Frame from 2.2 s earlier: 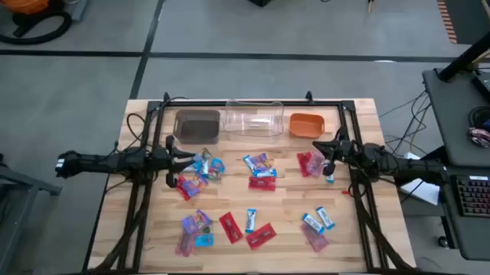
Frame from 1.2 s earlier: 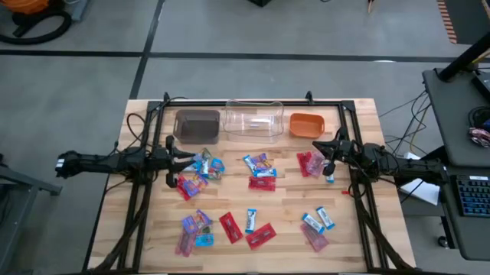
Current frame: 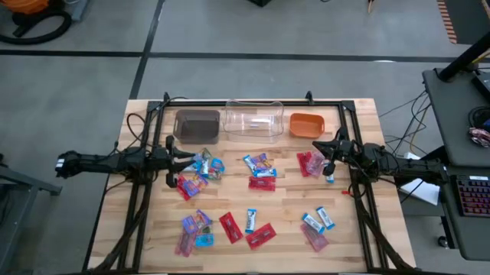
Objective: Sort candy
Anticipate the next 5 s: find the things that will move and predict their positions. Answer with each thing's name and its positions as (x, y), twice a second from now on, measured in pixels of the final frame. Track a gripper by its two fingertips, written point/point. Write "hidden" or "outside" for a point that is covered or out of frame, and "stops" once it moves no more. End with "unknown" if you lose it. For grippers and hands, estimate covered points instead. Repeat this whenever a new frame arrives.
blue candy packet: (216, 169) (216, 169) (216, 169) (216, 169) (216, 169) hidden hidden hidden hidden hidden (242, 137)
robot's left gripper: (196, 156)/(196, 161) (196, 156)/(196, 161) (190, 149)/(189, 152) (191, 146)/(190, 150) (209, 155)/(209, 158) (216, 166)/(219, 168) (220, 168)/(224, 171) (219, 171)/(222, 173) (222, 174)/(222, 174) (233, 169)/(233, 169) (241, 127)/(241, 127)

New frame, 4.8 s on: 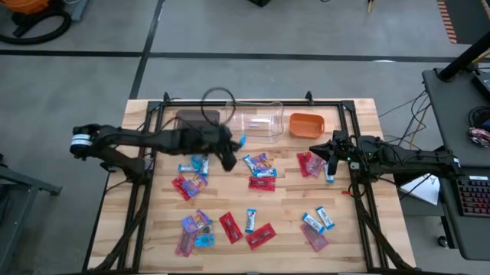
blue candy packet: (241, 141) (243, 130) (245, 119) (247, 122) (249, 129) (250, 134) stops
robot's left gripper: (241, 144)/(241, 144) (243, 122)/(243, 122) (246, 120)/(246, 120) (244, 119)/(246, 122) (247, 138)/(248, 140) (237, 159)/(237, 162) (229, 154)/(230, 156) stops
robot's right gripper: (307, 151)/(307, 150) (307, 148)/(307, 148) (307, 148)/(307, 148) (307, 149)/(308, 147) (301, 158)/(302, 157) (314, 166)/(315, 165) (314, 170)/(318, 166) (315, 177)/(319, 169) (314, 177)/(317, 171) (315, 174)/(315, 174) (312, 169)/(312, 169)

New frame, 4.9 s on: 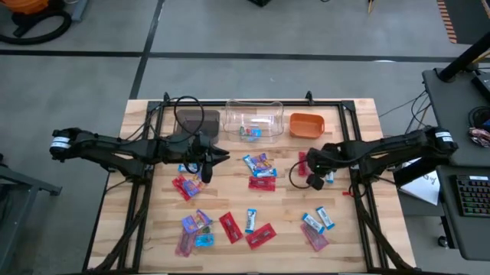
pink candy packet: hidden hidden (314, 167) (313, 166) (312, 166) (310, 166) (307, 168) (305, 170) (304, 170) stops
red candy packet: (305, 163) (305, 163) (305, 163) (305, 163) (304, 163) (303, 163) (299, 163) (297, 163) stops
robot's right gripper: (312, 170)/(312, 170) (307, 173)/(308, 170) (311, 169)/(318, 164) (311, 163)/(320, 162) (308, 165)/(317, 164) (310, 165)/(312, 165) (308, 163)/(308, 163) (307, 161)/(308, 161) (301, 163)/(312, 163) (299, 166)/(310, 165) (303, 165)/(303, 165)

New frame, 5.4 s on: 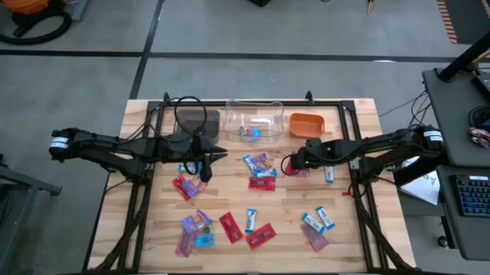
pink candy packet: (301, 168) (295, 149) (302, 124) hidden hidden hidden hidden (308, 125) stops
robot's left gripper: (227, 151)/(227, 154) (227, 151)/(227, 154) (227, 151)/(228, 154) (227, 151)/(228, 154) (227, 151)/(228, 154) (223, 164)/(224, 166) (203, 176)/(204, 178) (206, 169)/(210, 172) (206, 166)/(211, 169) (209, 169)/(210, 169) (214, 174)/(214, 174)
robot's right gripper: (303, 162)/(303, 162) (288, 145)/(288, 145) (308, 123)/(308, 123) (312, 120)/(313, 119) (309, 119)/(314, 117) (293, 137)/(296, 134) (286, 152)/(288, 150) stops

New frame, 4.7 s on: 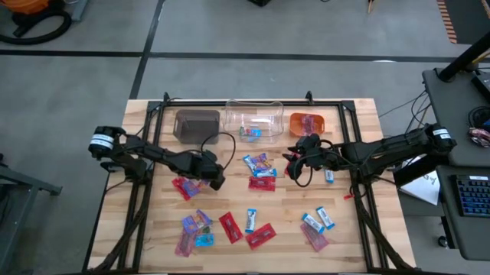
blue and white candy bar: hidden hidden hidden hidden (215, 143) hidden hidden hidden hidden (188, 131) (188, 131)
robot's left gripper: (210, 172)/(210, 172) (212, 172)/(214, 174) (211, 170)/(216, 175) (216, 174)/(216, 174) (211, 149)/(211, 149) (190, 121)/(190, 121) (190, 123)/(193, 125) (188, 124)/(194, 128) (205, 135)/(210, 139) (222, 170)/(223, 178) (222, 174)/(224, 182)
robot's right gripper: (283, 155)/(287, 149) (283, 155)/(287, 150) (283, 155)/(287, 149) (283, 155)/(287, 150) (283, 155)/(287, 150) (283, 154)/(287, 150) (283, 154)/(287, 150) (283, 154)/(287, 150) (282, 161)/(285, 157) (282, 174)/(283, 167) (292, 178)/(294, 166)

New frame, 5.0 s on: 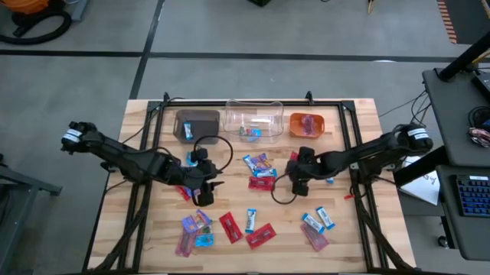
red candy packet: (295, 163) (292, 166) (289, 169) (282, 172) (264, 188) (264, 189) (264, 189) (266, 198) stops
robot's left gripper: (222, 174)/(224, 182) (223, 172)/(224, 180) (225, 172)/(226, 181) (236, 177)/(237, 186) (255, 186)/(254, 195) (261, 191)/(260, 196) (260, 196)/(260, 196) (255, 195)/(255, 195) (254, 195)/(254, 195) (259, 194)/(257, 198) (265, 195)/(261, 204)
robot's right gripper: (292, 178)/(294, 166) (293, 173)/(295, 166) (295, 171)/(295, 171) (282, 178)/(282, 178) (269, 196)/(269, 196) (266, 196)/(266, 196) (266, 194)/(266, 194) (270, 188)/(269, 183) (272, 194)/(271, 182) (283, 206)/(283, 197) (286, 213)/(286, 204)

